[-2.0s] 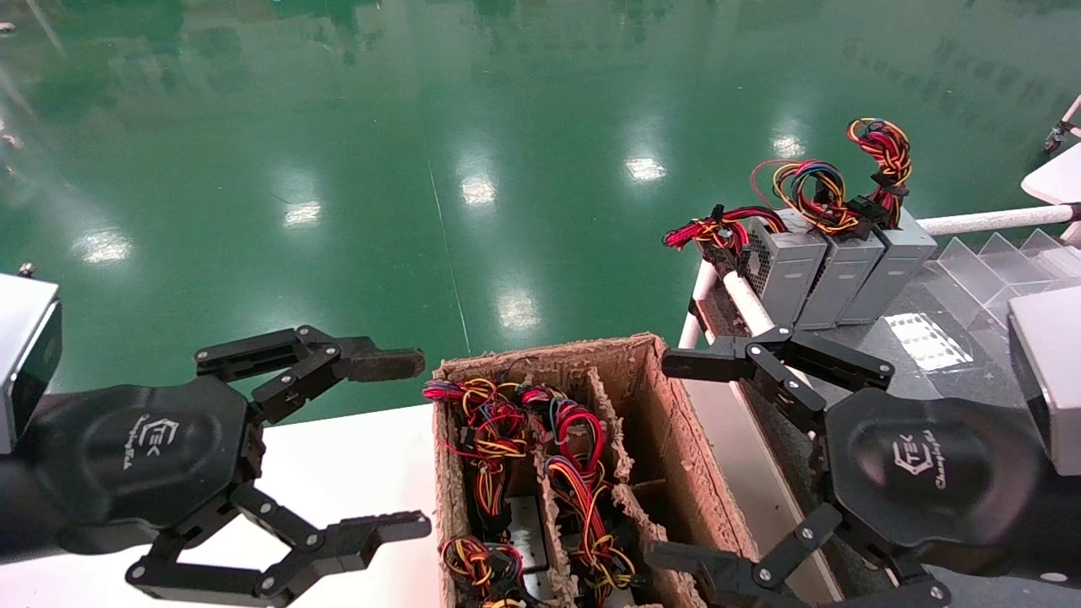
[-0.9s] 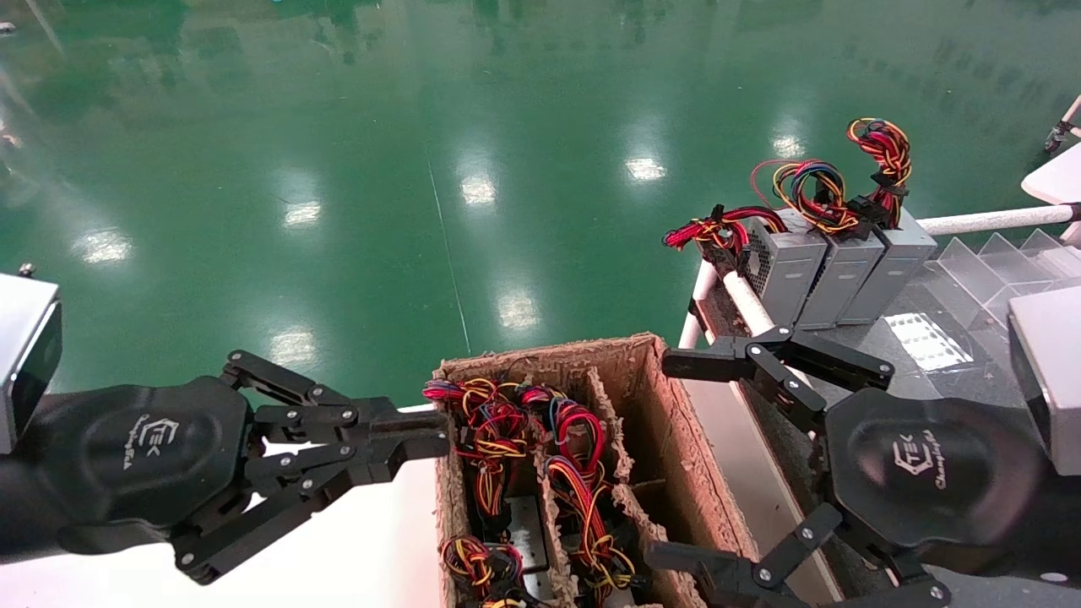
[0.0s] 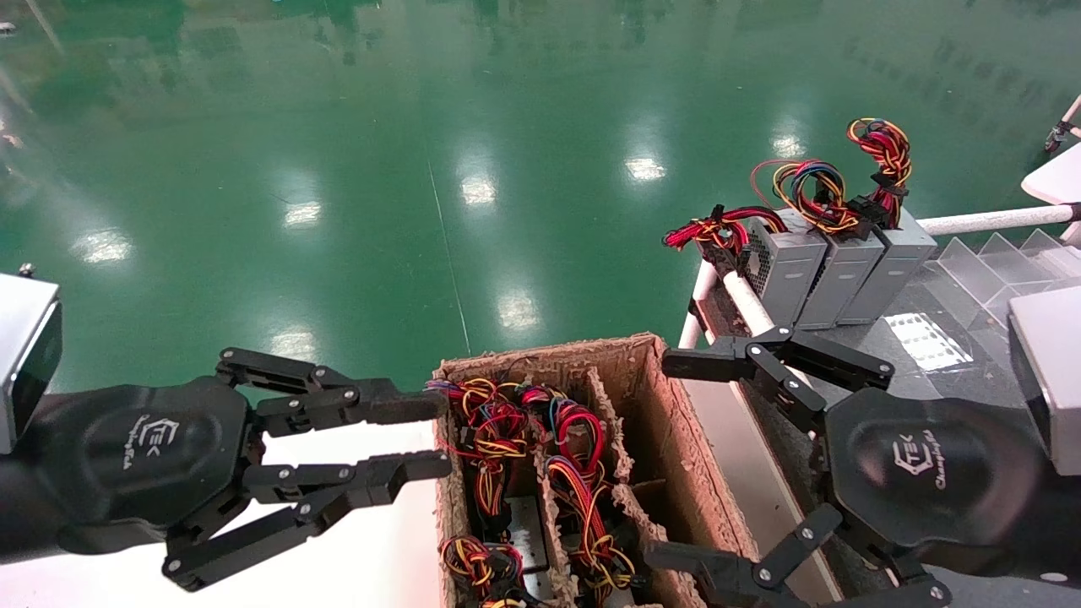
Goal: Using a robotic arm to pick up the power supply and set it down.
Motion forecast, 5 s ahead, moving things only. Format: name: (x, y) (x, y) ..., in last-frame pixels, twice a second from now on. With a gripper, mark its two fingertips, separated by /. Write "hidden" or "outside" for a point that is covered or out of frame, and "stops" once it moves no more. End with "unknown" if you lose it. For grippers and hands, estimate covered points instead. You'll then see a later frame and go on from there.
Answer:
grey power supply with coloured cables: (510, 605) (510, 605) (510, 605) (510, 605) (510, 605) (512, 605) (517, 605) (515, 600) (543, 572) (611, 491) (749, 397)
robot's left gripper: (448, 453)/(447, 419) (438, 492)/(438, 387) (418, 530)/(422, 363) (410, 542)/(415, 356) stops
robot's right gripper: (652, 550)/(661, 398) (649, 552)/(660, 412) outside/(603, 531) outside outside outside outside outside/(517, 601) (546, 519)/(548, 506) (644, 378)/(646, 366) (854, 205)/(857, 195)

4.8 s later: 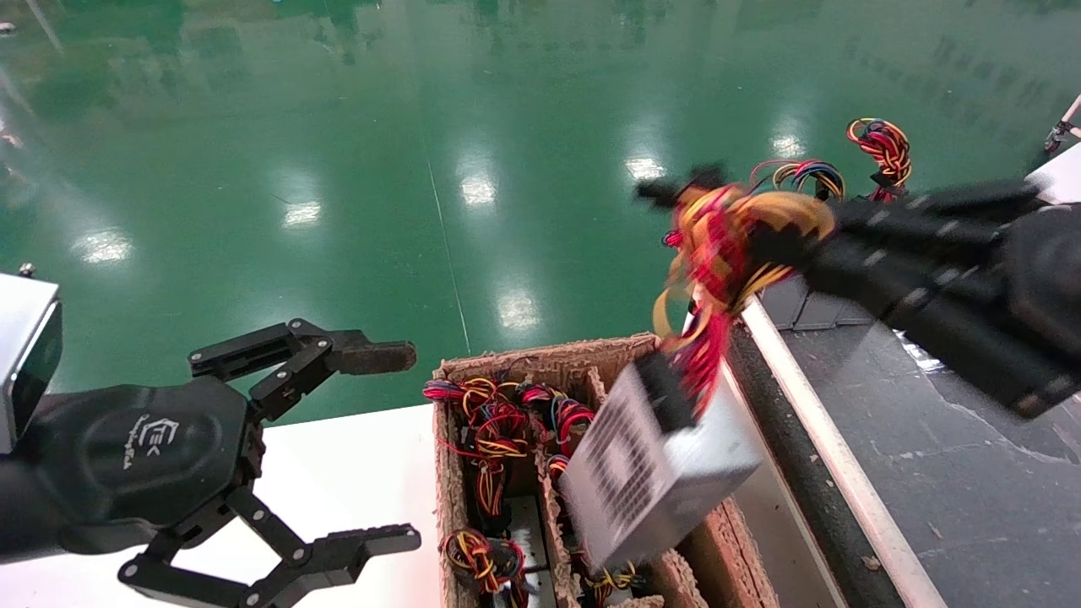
grey power supply with coloured cables: (669, 422) (869, 359) (973, 369) (939, 380) (873, 338) (835, 296) (824, 285) (809, 290) (801, 292) stops
robot's right gripper: (759, 265)/(762, 253) (997, 164)/(1002, 154) outside (1028, 255)/(1033, 249) (922, 214)/(927, 208) (873, 173)/(878, 168) (866, 157)/(871, 151) (852, 167)/(864, 154) (851, 161)/(884, 129) (824, 176)/(869, 125) (776, 223)/(819, 158)

